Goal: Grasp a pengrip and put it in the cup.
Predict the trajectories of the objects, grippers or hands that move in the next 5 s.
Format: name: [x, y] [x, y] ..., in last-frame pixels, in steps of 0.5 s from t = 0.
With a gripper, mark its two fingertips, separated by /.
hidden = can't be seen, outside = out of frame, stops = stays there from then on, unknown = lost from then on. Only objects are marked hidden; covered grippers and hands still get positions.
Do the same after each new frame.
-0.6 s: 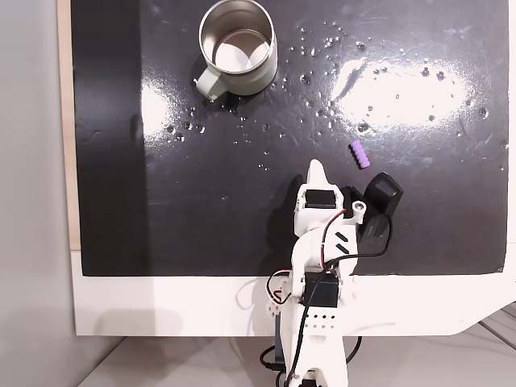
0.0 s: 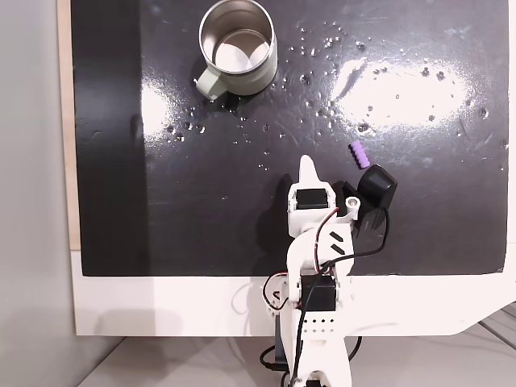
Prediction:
purple pen grip: [360, 154] hidden hidden [360, 154] [360, 154] hidden [352, 160] [353, 152] [315, 124] [276, 74] hidden
gripper: [310, 165]/[310, 165] [333, 124]/[333, 124] [363, 120]/[364, 120] [374, 130]/[376, 128] [365, 150]/[383, 135] [353, 163]/[368, 149] [355, 172]/[359, 169] [357, 166]/[357, 166] [329, 135]/[329, 135] [286, 91]/[286, 90] [247, 48]/[248, 47]

